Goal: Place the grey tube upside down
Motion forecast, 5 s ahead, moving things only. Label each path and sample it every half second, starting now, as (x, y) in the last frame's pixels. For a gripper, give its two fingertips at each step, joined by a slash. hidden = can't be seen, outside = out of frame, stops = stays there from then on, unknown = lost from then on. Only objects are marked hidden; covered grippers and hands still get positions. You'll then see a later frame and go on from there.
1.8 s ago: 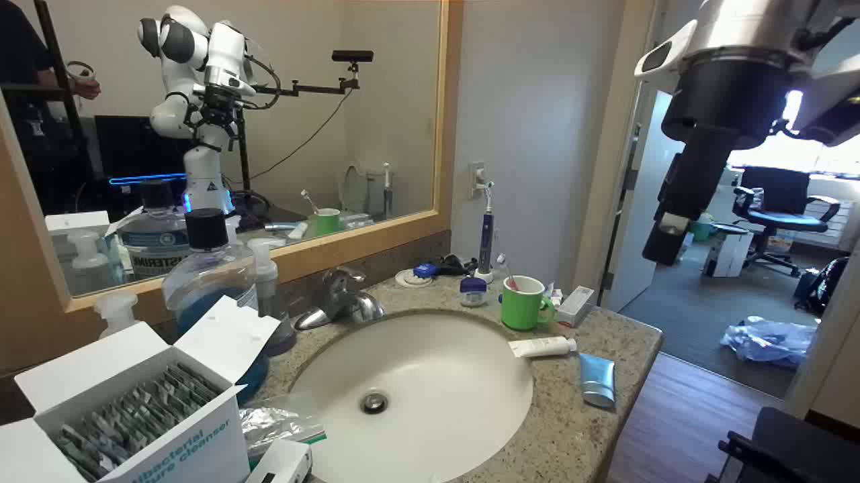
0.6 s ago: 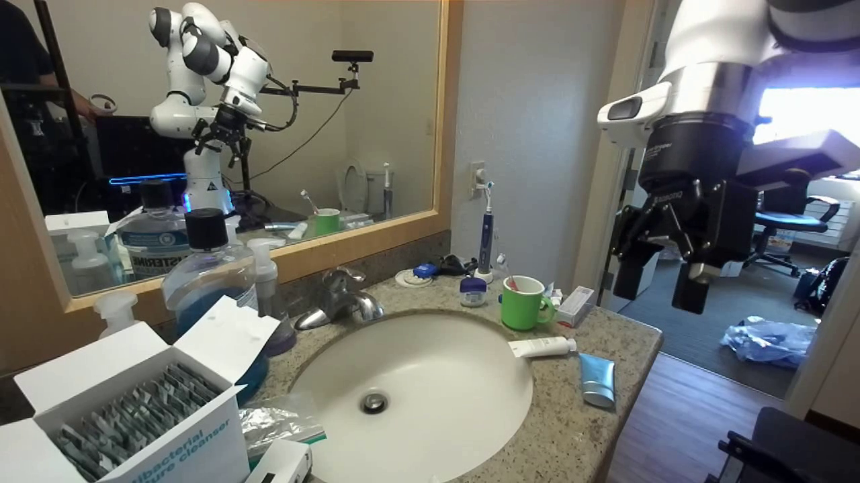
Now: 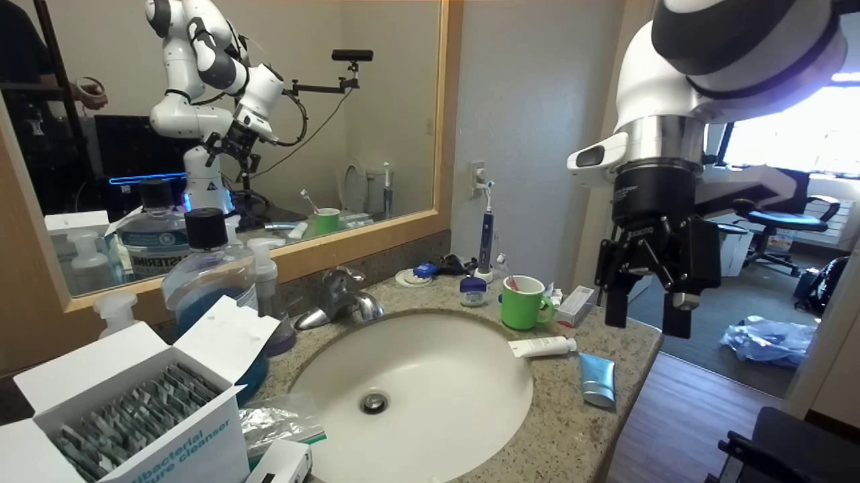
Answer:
gripper: (616, 326)/(673, 336) (613, 325)/(674, 337) (621, 344)/(699, 358) (600, 361)/(669, 378) (595, 370)/(659, 386) (574, 354)/(636, 374) (576, 370)/(640, 390) (588, 376)/(652, 393) (579, 376)/(643, 395) (566, 373)/(629, 394) (569, 367)/(631, 389)

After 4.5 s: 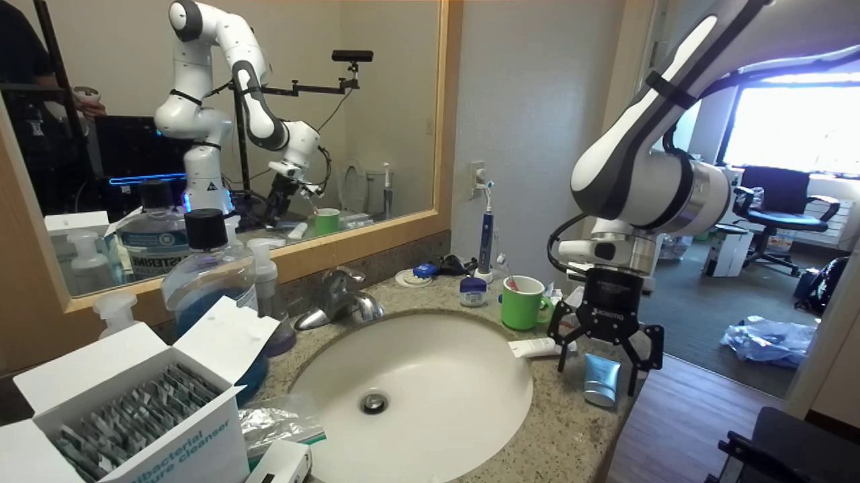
grey-blue tube: (601, 381) (601, 381) (601, 381) (601, 381) (600, 378) (593, 369) (593, 357) (590, 326) (589, 311) (595, 318) (601, 326)
gripper: (566, 372)/(629, 393) (569, 367)/(631, 389) (575, 374)/(637, 398) (581, 386)/(633, 407) (584, 387)/(615, 400) (581, 377)/(610, 391) (575, 361)/(604, 376) (580, 331)/(605, 344) (574, 314)/(600, 328) (581, 327)/(609, 343) (583, 328)/(612, 343)

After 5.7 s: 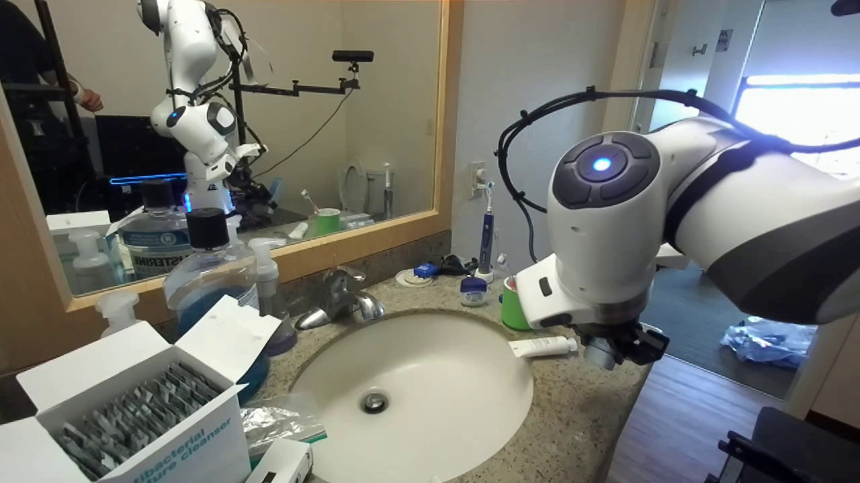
gripper: (587, 342)/(618, 358) (574, 351)/(602, 367) (577, 357)/(606, 374) (579, 354)/(608, 370) (582, 360)/(611, 377) stops

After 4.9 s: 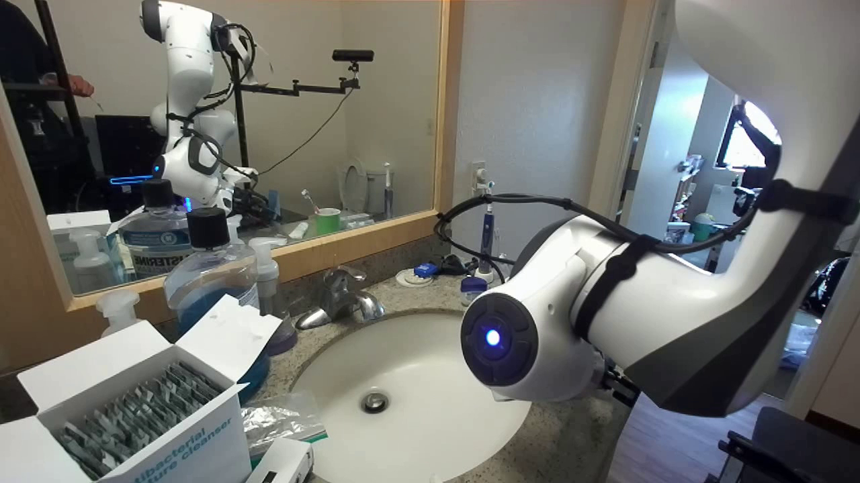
gripper: (584, 364)/(612, 380) (584, 364)/(612, 381) (583, 366)/(612, 383) (585, 369)/(613, 386) (583, 372)/(611, 389) (583, 372)/(611, 389) (583, 372)/(611, 389) (583, 372)/(611, 389) (581, 371)/(612, 390) (578, 370)/(614, 391) (567, 365)/(623, 398)

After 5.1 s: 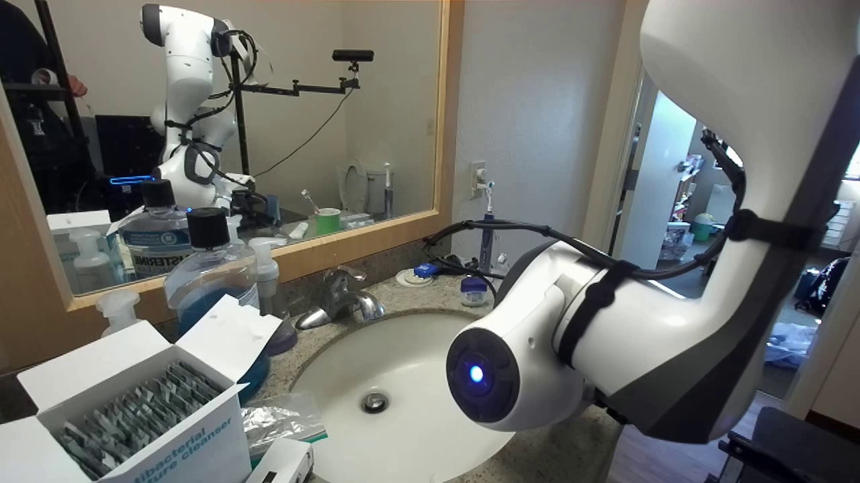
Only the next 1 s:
gripper: (565, 365)/(621, 399) (542, 380)/(601, 414) (518, 384)/(581, 416)

